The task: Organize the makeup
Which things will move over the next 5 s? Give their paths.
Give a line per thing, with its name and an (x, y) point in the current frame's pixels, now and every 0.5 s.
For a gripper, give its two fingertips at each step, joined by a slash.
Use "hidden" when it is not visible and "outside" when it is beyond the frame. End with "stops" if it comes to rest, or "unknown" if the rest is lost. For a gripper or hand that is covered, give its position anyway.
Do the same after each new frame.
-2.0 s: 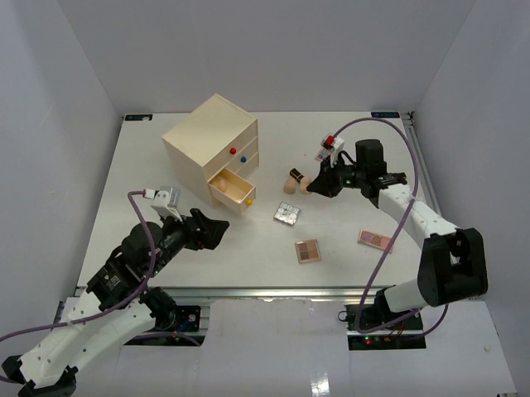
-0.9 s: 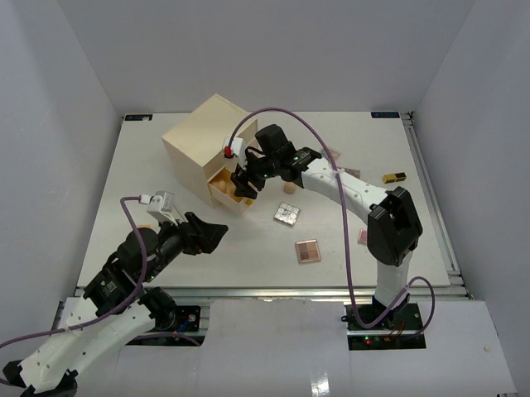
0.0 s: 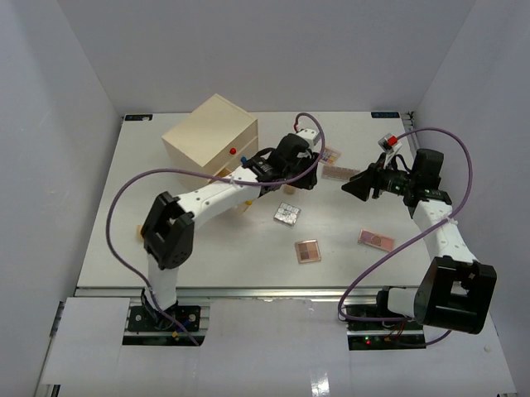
beige makeup sponge: (290, 186) (286, 185) (283, 183) (280, 182) (262, 185) (245, 188) (240, 192) stops
robot's left gripper: (304, 177)/(315, 180) (285, 178)/(295, 181) (283, 179)/(285, 180) (286, 176)/(287, 176) (239, 159)/(240, 159) (226, 179)/(228, 180) (222, 174)/(235, 178) (226, 172)/(250, 182) (216, 186)/(241, 200) (206, 184)/(232, 196) (202, 132)/(232, 139)
robot's right gripper: (341, 186)/(349, 179) (340, 189)/(347, 181) (340, 189)/(347, 181) (340, 189)/(347, 181) (340, 189)/(347, 181) (340, 188)/(347, 181) (340, 189)/(347, 181) (346, 189)/(358, 181) (368, 198)/(387, 193) (314, 217)/(317, 200) (287, 217)/(282, 206)

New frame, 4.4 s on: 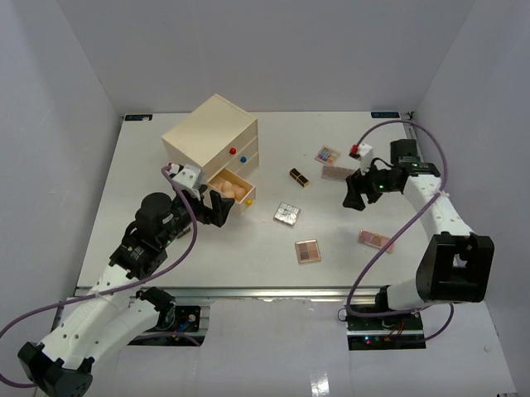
orange makeup sponge: hidden hidden hidden (143, 232) (143, 232) (143, 232) (143, 225) (182, 196) (238, 187) hidden hidden
robot's left gripper: (208, 185)/(233, 198) (207, 154)/(236, 164) (182, 135)/(212, 134) (155, 201)/(177, 181) (135, 237)/(144, 215) (142, 235)/(148, 222) (143, 232)/(144, 229) (168, 189)/(170, 188) (246, 198)/(248, 198) (238, 188)/(240, 189) (231, 186)/(244, 189)
robot's right gripper: (342, 204)/(353, 192) (296, 215)/(291, 201) (276, 221)/(268, 207) (269, 228)/(262, 209) (290, 216)/(285, 197) (293, 215)/(288, 196) (297, 212)/(294, 194) (310, 216)/(309, 197) (320, 210)/(322, 192) stops

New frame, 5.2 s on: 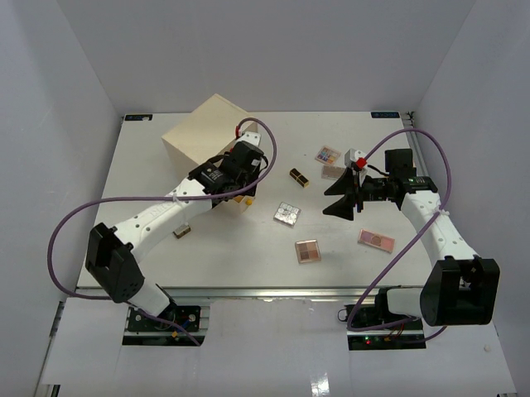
beige makeup sponge: hidden (229, 189) (229, 189) (223, 186) (214, 181) hidden hidden hidden hidden hidden hidden
small drawer with yellow knob: (231, 191) (231, 191) (231, 191) (224, 188) (210, 179) (201, 171) (201, 172) stops
small drawer with blue knob: hidden (229, 152) (229, 152) (228, 152) (226, 151) (226, 151) (227, 151) (227, 151) (227, 151) (229, 153) (242, 163)
robot's left gripper: (234, 181)/(249, 184) (211, 136)/(237, 140) (171, 114)/(195, 111) (181, 117)/(199, 116) (187, 117)/(202, 119) (186, 118)/(202, 119) (186, 120)/(202, 119) (186, 121)/(202, 119) (186, 121)/(202, 119) (187, 121)/(203, 119) (191, 122)/(206, 119)
robot's right gripper: (322, 210)/(324, 193) (295, 232)/(290, 218) (270, 218)/(266, 212) (257, 208)/(252, 202) (225, 183)/(224, 174) (228, 186)/(231, 175) (247, 151)/(258, 143) (243, 150)/(252, 147) (237, 160)/(245, 158) (239, 163)/(242, 162) (259, 178)/(262, 178)

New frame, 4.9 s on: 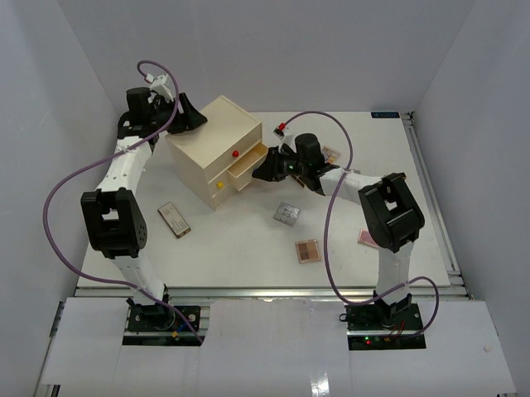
black and gold lipstick: (299, 177) hidden (299, 177) (299, 177) (299, 177) (299, 177) (305, 177) (290, 152) (265, 154) (262, 167) (262, 167)
small drawer with blue knob: (239, 161) (255, 170) stops
robot's left gripper: (190, 122)/(206, 120) (191, 121)/(206, 118) (174, 94)/(194, 88) (181, 113)/(204, 114) (189, 194)/(210, 197) (188, 202)/(209, 208) stops
robot's right gripper: (254, 175)/(256, 174) (264, 188)/(272, 184) (277, 188)/(288, 173) (318, 193)/(333, 176) (305, 186)/(321, 173) (296, 185)/(308, 174) (305, 183)/(309, 179) (298, 152)/(302, 146) (267, 160)/(269, 153) (267, 159)/(273, 147) (355, 167)/(375, 164)

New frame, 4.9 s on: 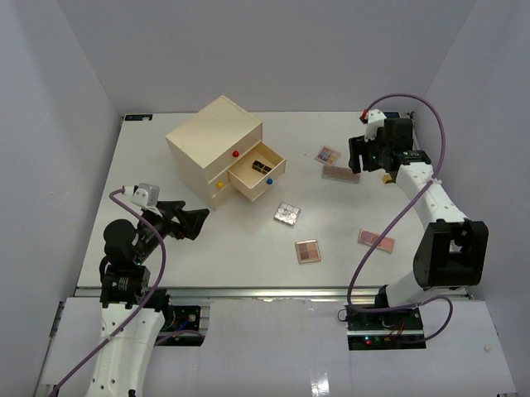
black and gold lipstick: (394, 177) (394, 177) (394, 177) (393, 176) (387, 174) (297, 158) (252, 165) (252, 176) (252, 176) (252, 176) hidden
small drawer with blue knob: (256, 170) (256, 170) (256, 170) (256, 170) (256, 170) (256, 170) (256, 170) (256, 170) (256, 170) (256, 170) (236, 157)
robot's left gripper: (185, 201)/(207, 209) (185, 202)/(208, 209) (186, 202)/(208, 209) (186, 202)/(208, 208) (186, 202)/(208, 208) (186, 202)/(208, 208) (185, 201)/(207, 208) (182, 174)/(204, 179) (182, 100)/(203, 102) (196, 107)/(212, 110) (206, 111)/(220, 117)
robot's right gripper: (351, 164)/(370, 159) (376, 178)/(398, 185) (382, 173)/(402, 184) (388, 175)/(398, 180) (384, 171)/(389, 173) (288, 162)/(291, 156) (252, 169)/(254, 158) (273, 159)/(274, 158) (292, 176)/(292, 176) (276, 191)/(276, 191) (248, 174)/(248, 174)

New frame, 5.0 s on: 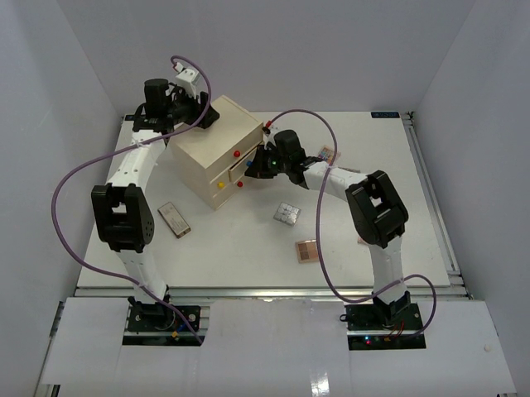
wide drawer with red knob: (224, 175) (227, 172) (227, 172) (227, 172) (227, 172) (227, 172) (227, 172) (237, 179) (245, 184) stops
robot's left gripper: (206, 111)/(220, 117) (203, 110)/(220, 115) (170, 84)/(194, 82) (165, 144)/(191, 145) (182, 200)/(204, 203) (181, 201)/(203, 204) (181, 200)/(203, 204) (178, 157)/(201, 162) (220, 143)/(244, 152) (194, 156)/(222, 160) (179, 219)/(205, 207)
robot's right gripper: (246, 173)/(246, 173) (251, 171)/(252, 171) (267, 179)/(276, 167) (258, 193)/(265, 187) (245, 179)/(252, 180) (240, 182)/(244, 184) (239, 180)/(240, 180) (254, 189)/(256, 189) (260, 195)/(263, 197) (275, 189)/(284, 186) (304, 194)/(317, 182)

